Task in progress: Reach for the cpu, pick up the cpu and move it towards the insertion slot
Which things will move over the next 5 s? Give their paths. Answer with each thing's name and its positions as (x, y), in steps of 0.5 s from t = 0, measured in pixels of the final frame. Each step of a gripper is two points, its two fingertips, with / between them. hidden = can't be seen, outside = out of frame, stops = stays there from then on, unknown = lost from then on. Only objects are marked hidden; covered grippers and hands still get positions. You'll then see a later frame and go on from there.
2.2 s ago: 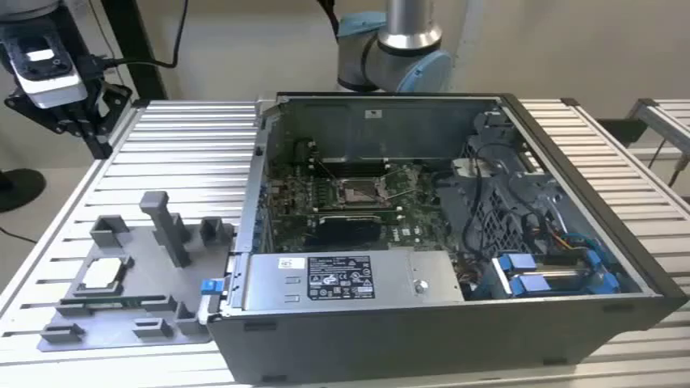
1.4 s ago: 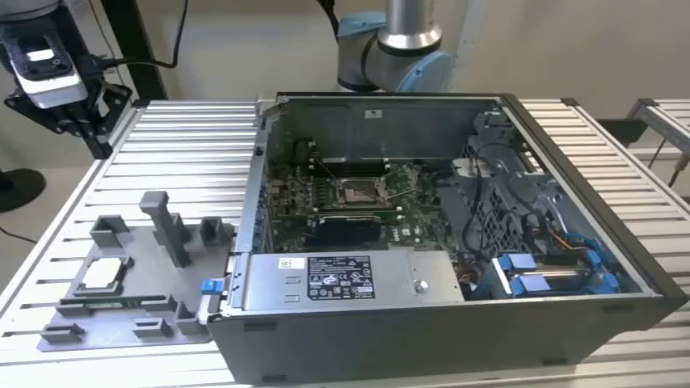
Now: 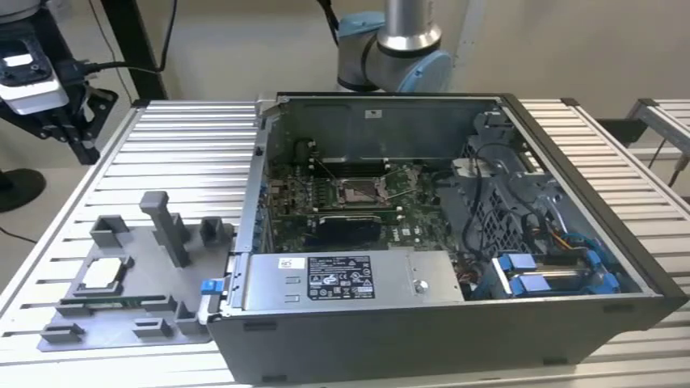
gripper: (86, 155)/(86, 155) (80, 161)/(80, 161) (74, 166)/(74, 166) (69, 172)/(69, 172) (64, 176)/(64, 176) (60, 180)/(60, 180) (56, 186)/(56, 186) (56, 187)/(56, 187) (56, 187)/(56, 187) (56, 187)/(56, 187) (91, 179)/(8, 179)

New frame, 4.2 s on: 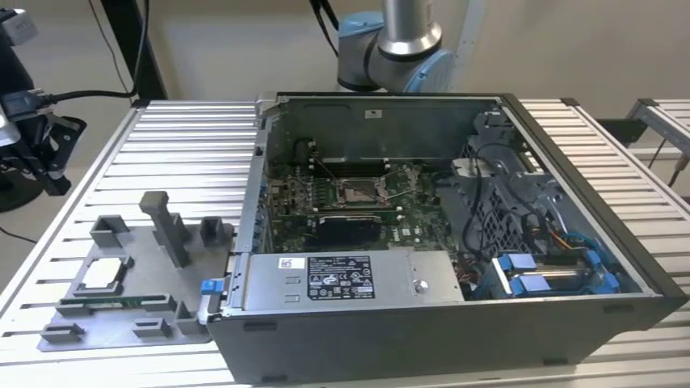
gripper: (56, 187)/(56, 187) (66, 185)/(42, 185) (91, 179)/(8, 179) (91, 180)/(8, 180) (91, 180)/(8, 180) (92, 183)/(10, 183) (95, 187)/(14, 187) (95, 188)/(15, 188) (97, 191)/(17, 191) (98, 193)/(18, 193) (99, 196)/(21, 196)

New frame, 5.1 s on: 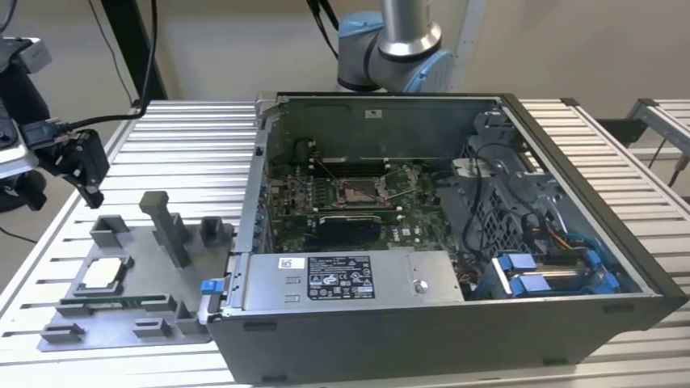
gripper: (100, 196)/(21, 197) (101, 199)/(22, 199) (101, 200)/(24, 200) (102, 201)/(25, 202) (103, 203)/(26, 203) (104, 203)/(27, 204) (104, 205)/(27, 205) (105, 207)/(29, 208) (107, 209)/(31, 210) (108, 212)/(33, 213) (109, 214)/(35, 215)

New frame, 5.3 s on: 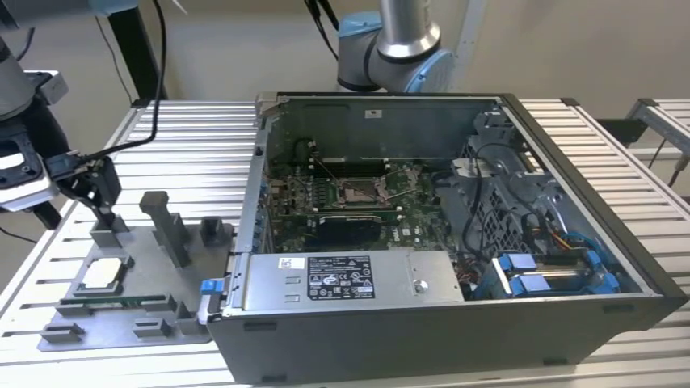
gripper: (110, 215)/(36, 216) (111, 218)/(38, 219) (113, 220)/(40, 221) (115, 225)/(43, 226) (117, 228)/(45, 229) (118, 230)/(47, 231) (118, 231)/(48, 232) (119, 231)/(48, 233) (119, 232)/(48, 233) (120, 233)/(50, 235) (121, 237)/(51, 239)

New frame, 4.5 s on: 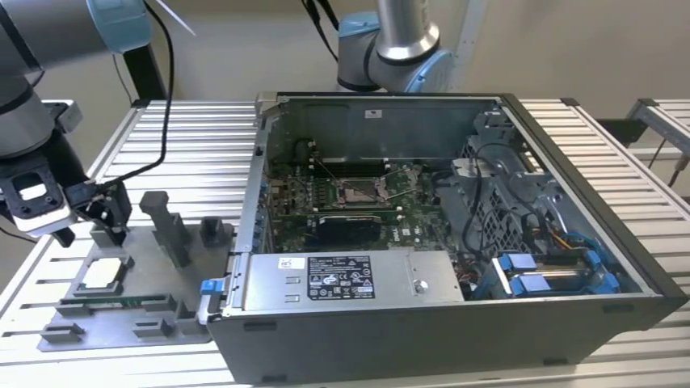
gripper: (120, 233)/(50, 235) (121, 237)/(51, 239) (118, 241)/(49, 242) (117, 245)/(48, 246) (116, 249)/(48, 251) (115, 252)/(46, 253) (114, 254)/(46, 256) (114, 256)/(47, 258) (115, 258)/(48, 260) (116, 261)/(50, 262) (118, 263)/(52, 265)

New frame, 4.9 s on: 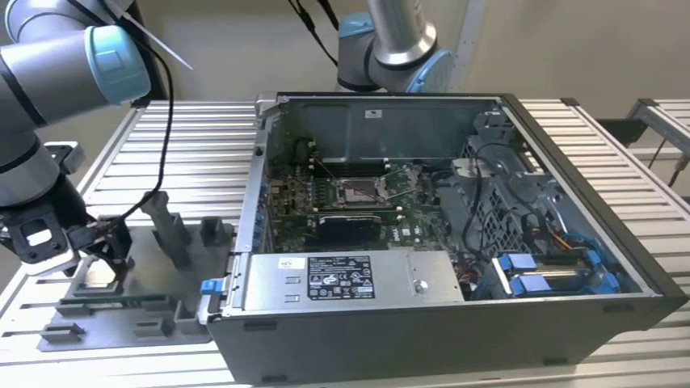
gripper: (118, 263)/(52, 264) (118, 264)/(52, 265) (119, 265)/(54, 266) (120, 265)/(54, 267) (120, 266)/(55, 267) (120, 266)/(55, 268) (121, 266)/(56, 268) (112, 268)/(66, 269) (92, 272)/(92, 272) stops

